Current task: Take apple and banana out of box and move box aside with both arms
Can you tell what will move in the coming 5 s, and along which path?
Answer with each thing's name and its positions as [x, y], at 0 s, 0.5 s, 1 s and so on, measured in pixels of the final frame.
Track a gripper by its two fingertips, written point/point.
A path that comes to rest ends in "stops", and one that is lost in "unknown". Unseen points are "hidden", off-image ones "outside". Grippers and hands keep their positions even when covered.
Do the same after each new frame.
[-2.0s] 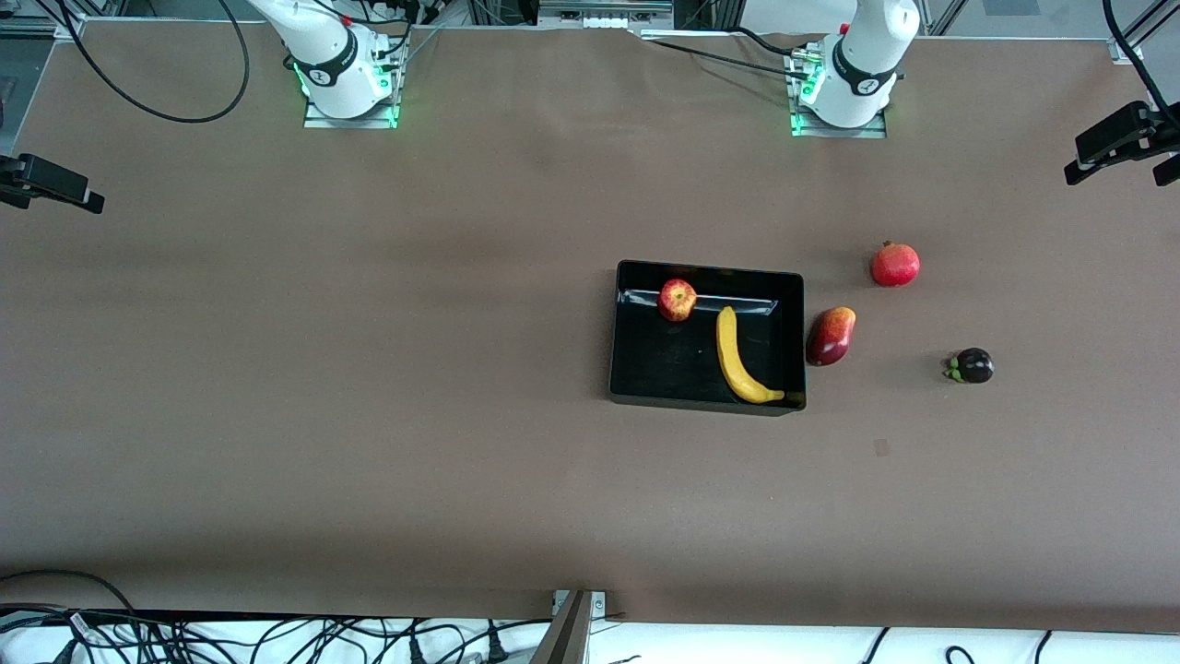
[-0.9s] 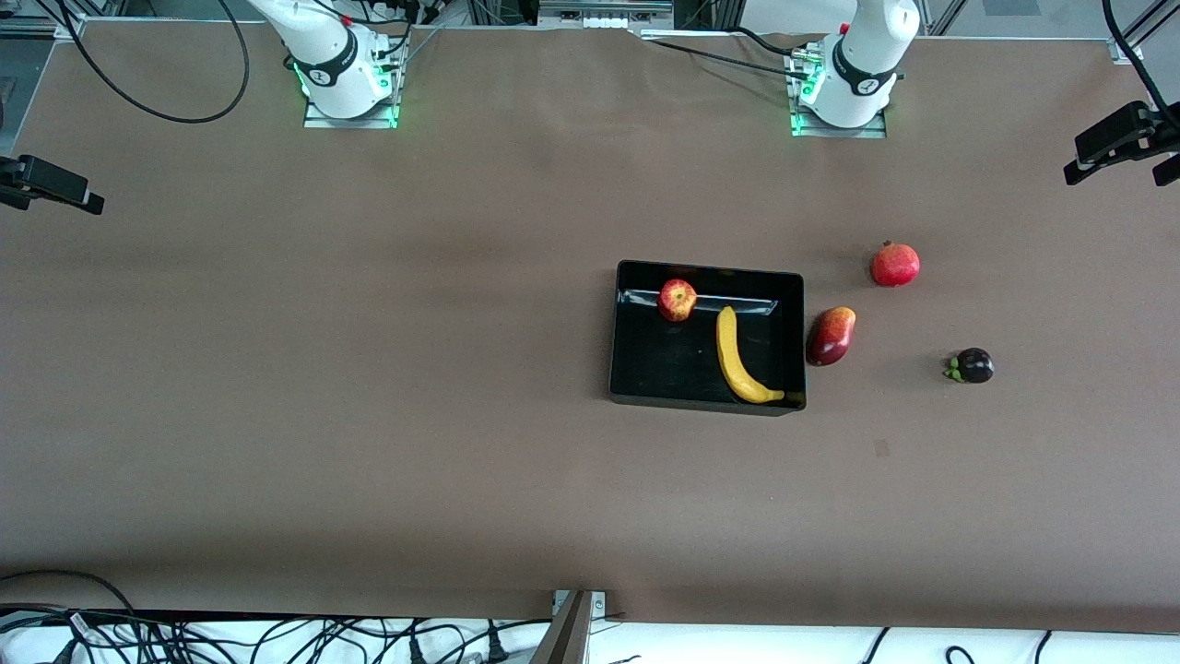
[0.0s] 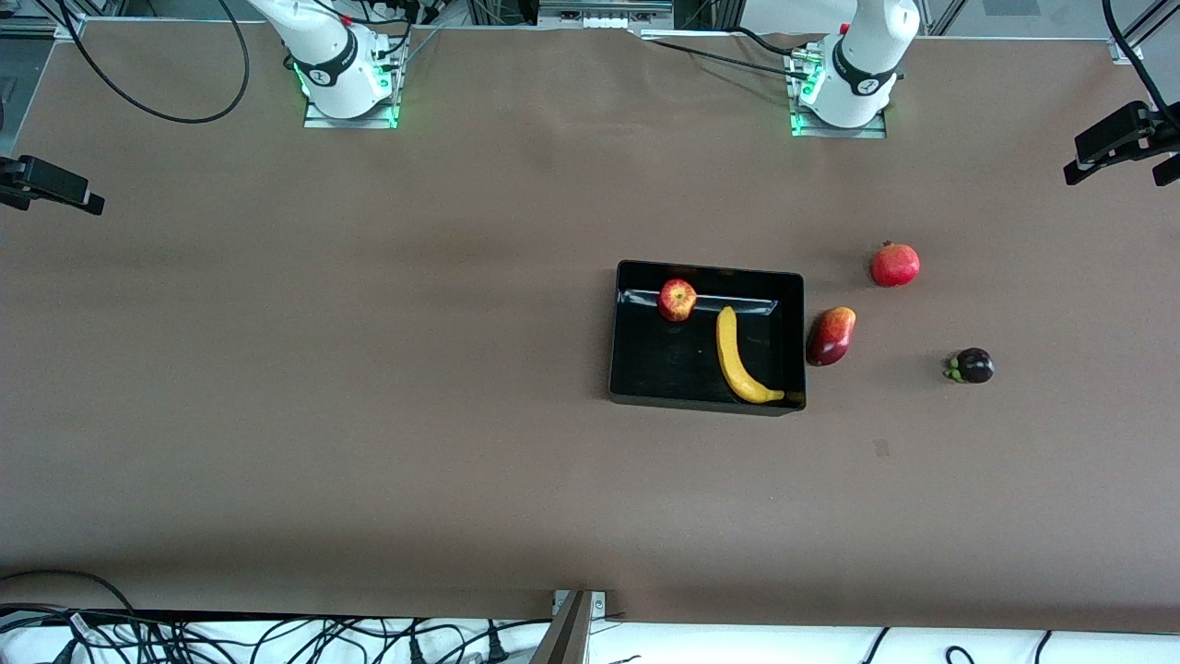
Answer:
robot's left gripper: [1069, 177]/[1153, 178] [1069, 177]/[1152, 178] [1068, 177]/[1152, 178] [1068, 177]/[1152, 178] [1007, 239]/[1082, 235] [906, 321]/[969, 304] [812, 350]/[863, 320] [737, 332]/[785, 306] [681, 308]/[727, 289] [658, 299]/[703, 284] [651, 303]/[694, 288]

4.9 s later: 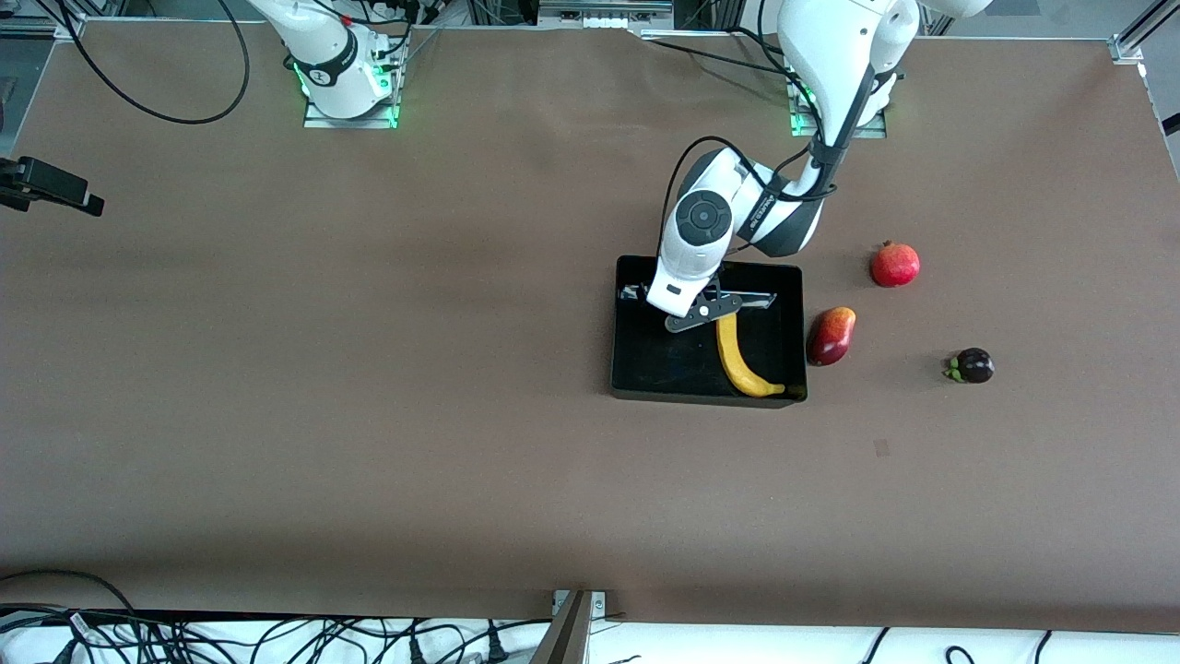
red-yellow apple: hidden hidden hidden hidden [894, 349] [876, 381] [868, 401] stops
robot's left gripper: [652, 302]/[696, 287] [656, 304]/[688, 292] [655, 299]/[688, 287] [699, 296]/[736, 282] [841, 332]/[881, 322] [845, 397]/[881, 388] [845, 411]/[879, 403] [853, 413]/[901, 403] [833, 395]/[883, 373] [760, 372]/[805, 344] [731, 359]/[775, 335]
robot's right gripper: [30, 203]/[98, 208] [30, 203]/[98, 208] [30, 203]/[98, 208] [30, 203]/[98, 208] [30, 204]/[98, 208] [30, 204]/[98, 208] [30, 204]/[98, 209] [30, 204]/[98, 209] [42, 209]/[110, 212] [45, 208]/[113, 211] [78, 199]/[141, 199]

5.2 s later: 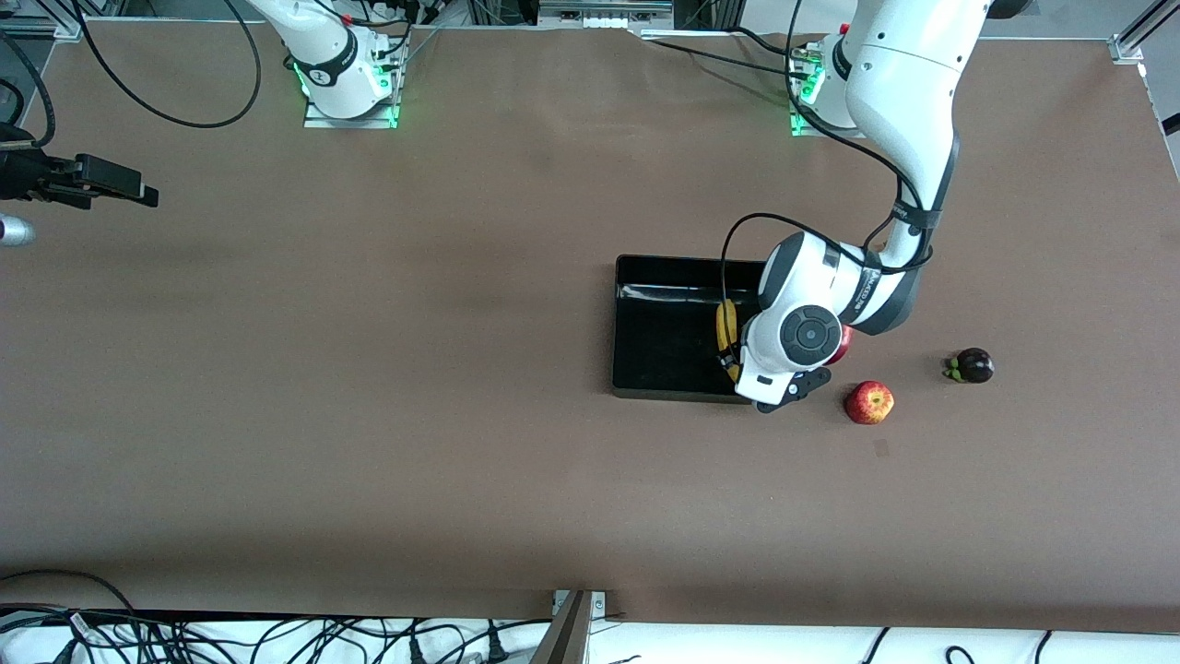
yellow banana: [739, 352] [739, 352] [741, 346] [741, 333] [749, 310] [839, 302] [895, 350] [912, 384] [912, 395] stops
robot's left gripper: [720, 358]/[763, 335] [715, 357]/[757, 336] [723, 354]/[744, 344] [726, 342]/[742, 335] [731, 314]/[749, 307] [814, 306]/[835, 299] [893, 357]/[913, 354] [890, 395]/[908, 391] [890, 401]/[908, 398] [885, 404]/[923, 398] [918, 396]/[976, 390]
robot's right gripper: [92, 201]/[154, 199] [93, 200]/[154, 197] [107, 231]/[171, 227] [80, 259]/[150, 259] [105, 279]/[173, 278] [99, 280]/[168, 279] [75, 270]/[145, 271] [67, 269]/[139, 270] [78, 273]/[149, 274] [109, 280]/[177, 279] [137, 270]/[202, 267]

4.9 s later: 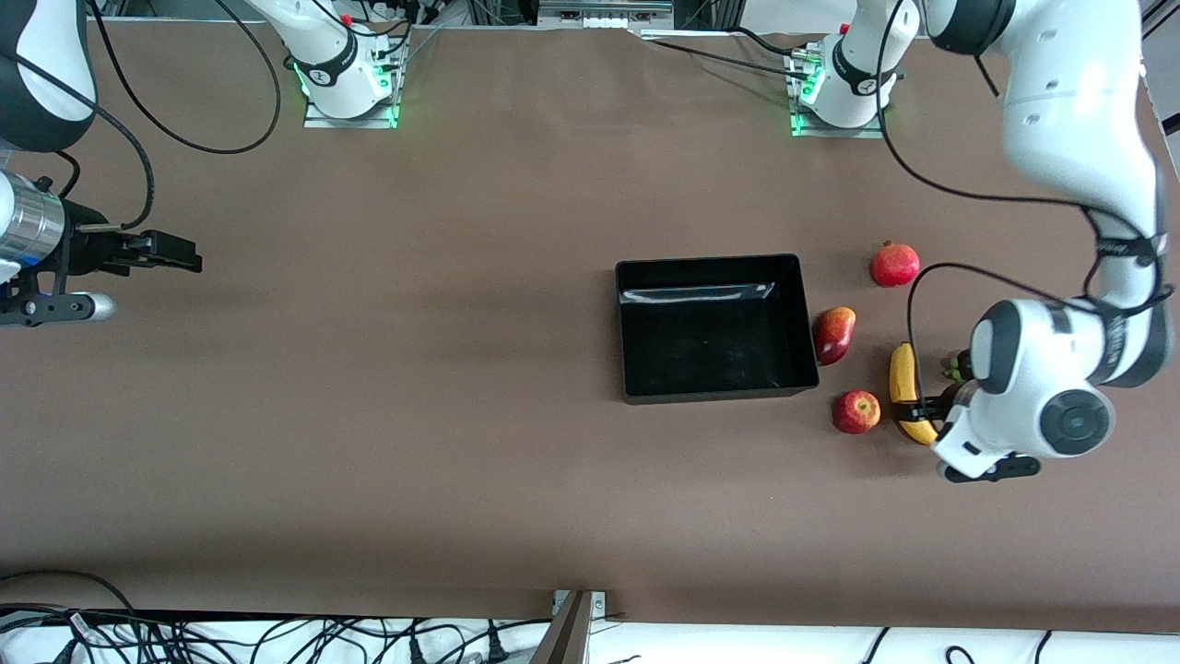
black rectangular box: [715, 328] [715, 328] [715, 328] [715, 328] [715, 328] [715, 328] [708, 336] [625, 362] [449, 376] [351, 361] [312, 352]
robot's left gripper: [902, 407]/[956, 400] [946, 361]/[1013, 355] [1006, 309]/[1083, 301] [1044, 247]/[1130, 239] [1014, 244]/[1097, 245] [1003, 244]/[1085, 247] stops
robot's right gripper: [129, 268]/[196, 265] [219, 285]/[278, 284] [418, 329]/[472, 337] [544, 314]/[597, 320] [582, 308]/[634, 307] [601, 317]/[637, 316] [614, 321]/[616, 321] [547, 344]/[549, 344] [325, 354]/[328, 354] [214, 337]/[217, 337] [224, 334]/[227, 334]

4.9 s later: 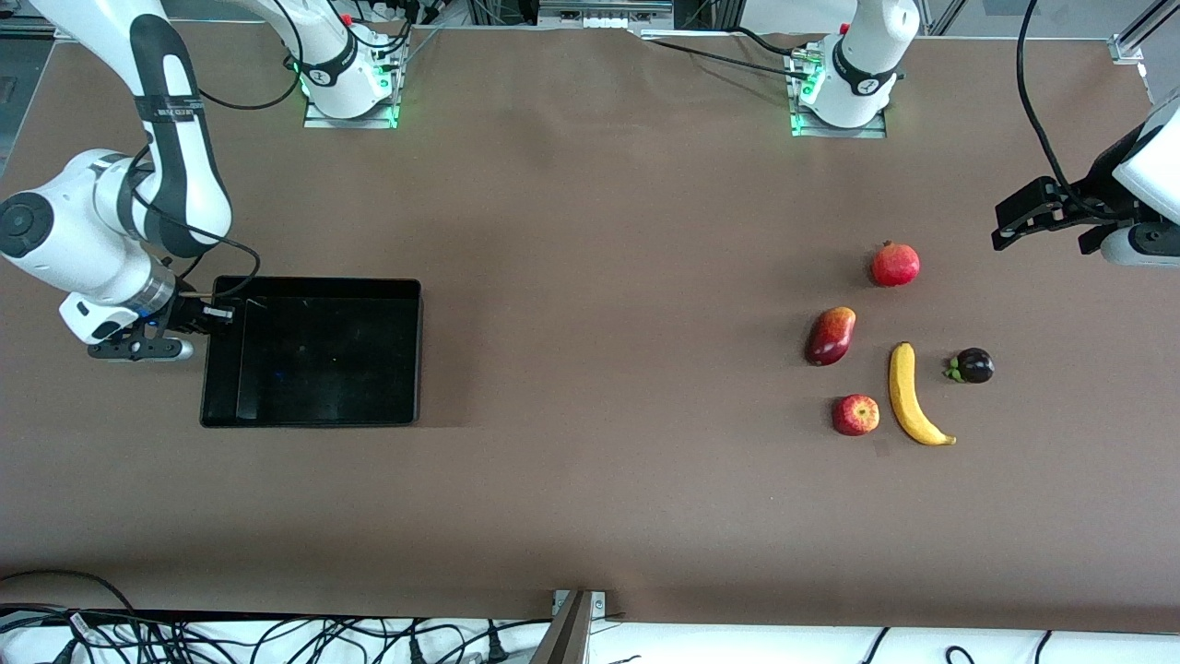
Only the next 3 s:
robot's right gripper: [222, 335]/[225, 335] [214, 327]/[239, 327] [124, 303]/[184, 302] [102, 294]/[174, 290] [70, 260]/[140, 256] [42, 244]/[116, 248] [58, 240]/[134, 241]

